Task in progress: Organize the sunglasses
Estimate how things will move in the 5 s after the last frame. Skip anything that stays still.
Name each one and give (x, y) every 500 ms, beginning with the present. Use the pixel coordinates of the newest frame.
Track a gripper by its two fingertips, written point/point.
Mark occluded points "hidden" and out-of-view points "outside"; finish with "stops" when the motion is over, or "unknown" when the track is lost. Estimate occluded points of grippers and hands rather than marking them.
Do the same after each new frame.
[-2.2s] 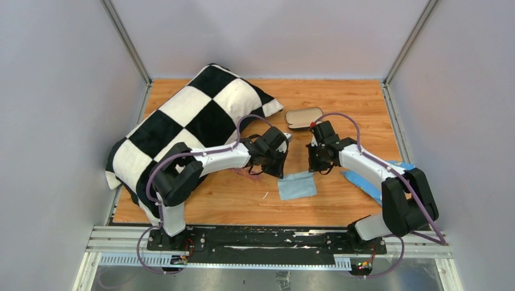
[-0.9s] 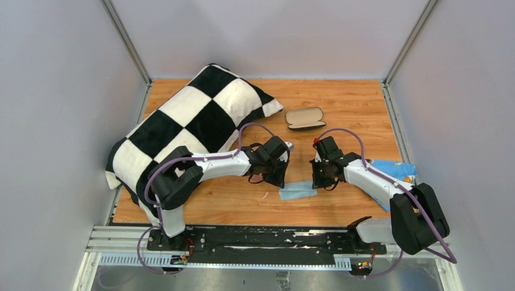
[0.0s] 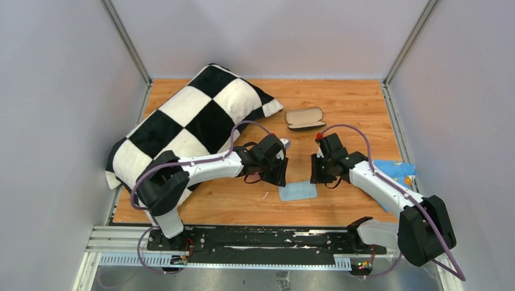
glasses case with beige lining: (305, 118) (305, 118) (305, 118) (305, 118) (305, 119) (306, 122) (307, 128) (308, 138) (308, 145) stops
robot's left gripper: (280, 183)/(285, 185) (283, 184)/(288, 186) (284, 188)/(287, 189) (281, 182)/(285, 183) (274, 170)/(279, 172) (263, 168)/(269, 169) (258, 172)/(264, 173) (258, 173)/(265, 174) (258, 174)/(265, 176) (260, 181)/(269, 182) (266, 187)/(274, 187)
robot's right gripper: (311, 181)/(315, 181) (307, 184)/(310, 184) (308, 183)/(309, 183) (307, 177)/(309, 177) (310, 145)/(313, 146) (302, 118)/(307, 120) (301, 131)/(306, 132) (301, 149)/(306, 150) (293, 151)/(298, 152) (307, 162)/(322, 164) (309, 188)/(319, 189)

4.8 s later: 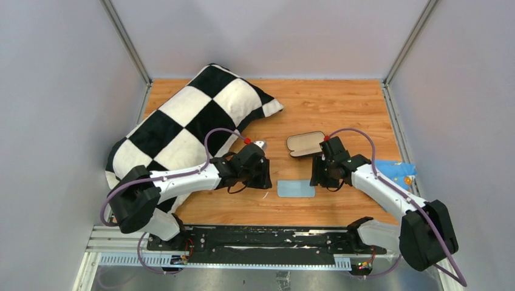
robot's left gripper: (263, 184)/(271, 185) (268, 190)/(275, 190) (270, 190)/(276, 190) (275, 189)/(281, 188) (280, 189)/(282, 188) (281, 188)/(281, 188) (281, 188)/(281, 188) (282, 184)/(282, 184) (289, 171)/(289, 171) (284, 175)/(287, 175) (280, 182)/(289, 183)
robot's right gripper: (311, 184)/(322, 185) (310, 189)/(317, 190) (311, 188)/(314, 188) (312, 188)/(312, 188) (311, 187)/(311, 187) (309, 186)/(313, 187) (310, 186)/(311, 186) (312, 183)/(312, 183) (309, 169)/(309, 169) (315, 180)/(315, 180) (316, 186)/(316, 186)

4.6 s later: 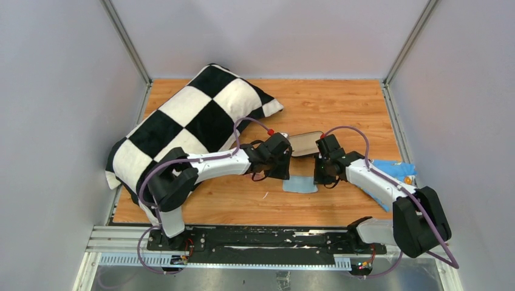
light blue cleaning cloth: (300, 185) (301, 185) (302, 186) (303, 184) (305, 172) (309, 152) (309, 143) (308, 141) stops
robot's left gripper: (280, 176)/(289, 177) (281, 181)/(290, 183) (288, 182)/(288, 182) (288, 181)/(288, 181) (294, 172)/(294, 172) (302, 140)/(302, 140) (300, 140)/(300, 140) (297, 135)/(297, 135) (293, 135)/(293, 135) (292, 139)/(292, 139) (290, 141)/(290, 141)
robot's right gripper: (315, 182)/(315, 182) (316, 185)/(316, 185) (316, 186)/(316, 186) (316, 185)/(316, 185) (315, 170)/(315, 170) (319, 146)/(319, 146) (318, 139)/(318, 139) (315, 134)/(315, 134) (315, 134)/(315, 134) (317, 134)/(317, 134) (318, 140)/(318, 140)

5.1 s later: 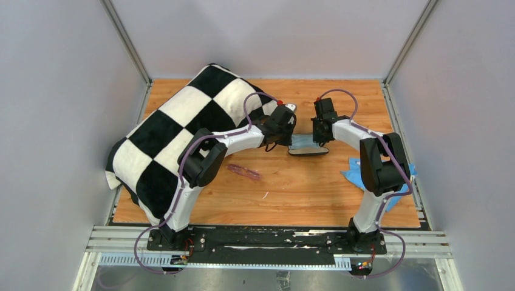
light blue cleaning cloth: (305, 141) (305, 140) (305, 139) (303, 139) (302, 140) (298, 140) (298, 141) (296, 149) stops
robot's left gripper: (290, 141)/(290, 141) (290, 140)/(290, 140) (287, 139)/(292, 140) (283, 139)/(291, 141) (278, 139)/(289, 141) (279, 126)/(291, 128) (278, 125)/(288, 126) (276, 148)/(286, 151) (270, 145)/(281, 148) (255, 148)/(266, 150) (251, 149)/(262, 151)
robot's right gripper: (318, 141)/(318, 141) (319, 140)/(319, 140) (319, 139)/(319, 139) (316, 137)/(321, 137) (316, 136)/(322, 137) (318, 143)/(328, 144) (319, 161)/(329, 164) (318, 159)/(329, 162) (314, 148)/(321, 150) (300, 141)/(300, 141) (290, 143)/(290, 143)

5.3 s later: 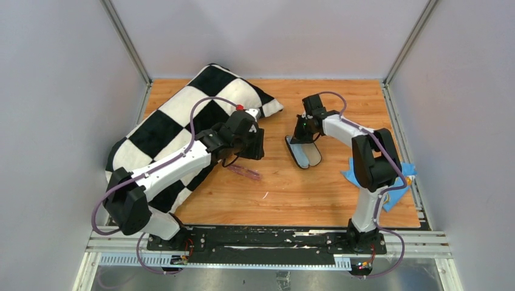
robot's left gripper: (252, 152)/(263, 154) (255, 154)/(266, 156) (259, 156)/(270, 158) (260, 158)/(271, 160) (258, 160)/(269, 162) (262, 160)/(273, 162) (263, 162)/(274, 164) (253, 159)/(265, 160) (245, 158)/(257, 159) (230, 169)/(242, 167) (232, 172)/(244, 164)
robot's right gripper: (291, 142)/(291, 142) (311, 135)/(321, 138) (310, 142)/(321, 143) (294, 135)/(303, 134) (283, 135)/(293, 133) (312, 142)/(324, 144) (309, 147)/(315, 149) (309, 152)/(312, 153) (308, 151)/(315, 153) (310, 142)/(318, 144) (310, 142)/(318, 144)

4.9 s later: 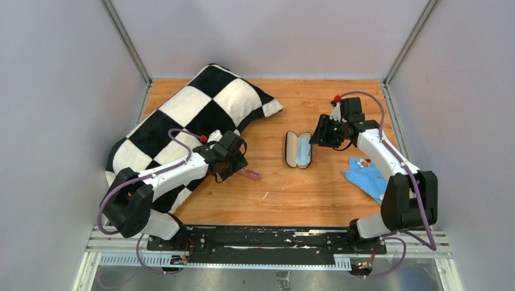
pink sunglasses: (245, 172) (245, 172) (245, 172) (245, 181) (245, 191) (245, 190) (245, 190) (246, 190) stops
robot's left gripper: (232, 172)/(244, 164) (237, 161)/(251, 155) (236, 155)/(250, 157) (242, 169)/(255, 171) (246, 182)/(261, 182) (221, 175)/(236, 174) (220, 179)/(234, 179) (227, 189)/(241, 188) (230, 190)/(245, 188) (221, 166)/(237, 164) (215, 172)/(231, 170)
robot's right gripper: (310, 142)/(318, 144) (309, 145)/(317, 147) (309, 147)/(317, 150) (308, 149)/(316, 151) (299, 160)/(307, 162) (272, 203)/(282, 198) (258, 203)/(269, 197) (262, 187)/(273, 182) (262, 181)/(275, 179) (253, 186)/(270, 189) (243, 191)/(257, 195)

